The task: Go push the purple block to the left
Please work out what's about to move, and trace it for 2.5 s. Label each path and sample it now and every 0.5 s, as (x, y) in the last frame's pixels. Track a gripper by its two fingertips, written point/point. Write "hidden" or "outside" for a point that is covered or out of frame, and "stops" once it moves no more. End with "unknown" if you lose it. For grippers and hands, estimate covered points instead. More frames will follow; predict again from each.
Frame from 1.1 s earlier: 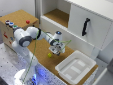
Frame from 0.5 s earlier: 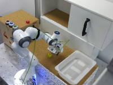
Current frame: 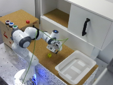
gripper: (55, 49)/(55, 49) (54, 49)/(54, 49) (53, 48)/(53, 48) (51, 47)/(51, 47) (49, 45)/(49, 45) (47, 44)/(47, 44)

